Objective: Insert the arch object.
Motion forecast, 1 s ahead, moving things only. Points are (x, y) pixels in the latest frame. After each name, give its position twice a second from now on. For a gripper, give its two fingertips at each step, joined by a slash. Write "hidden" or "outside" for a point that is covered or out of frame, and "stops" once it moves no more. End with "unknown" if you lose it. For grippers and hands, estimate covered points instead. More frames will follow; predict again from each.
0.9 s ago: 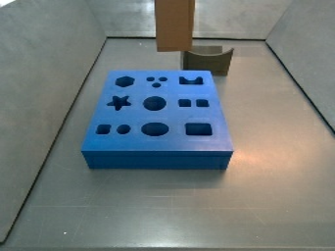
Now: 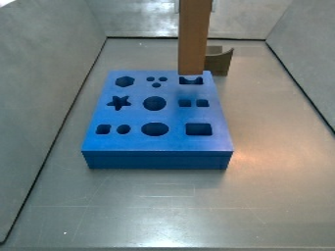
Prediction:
brown arch block: (194, 30) (196, 36) (194, 49)
robot gripper: (177, 13)/(213, 12) (181, 20)/(215, 19) (179, 31)/(212, 30)

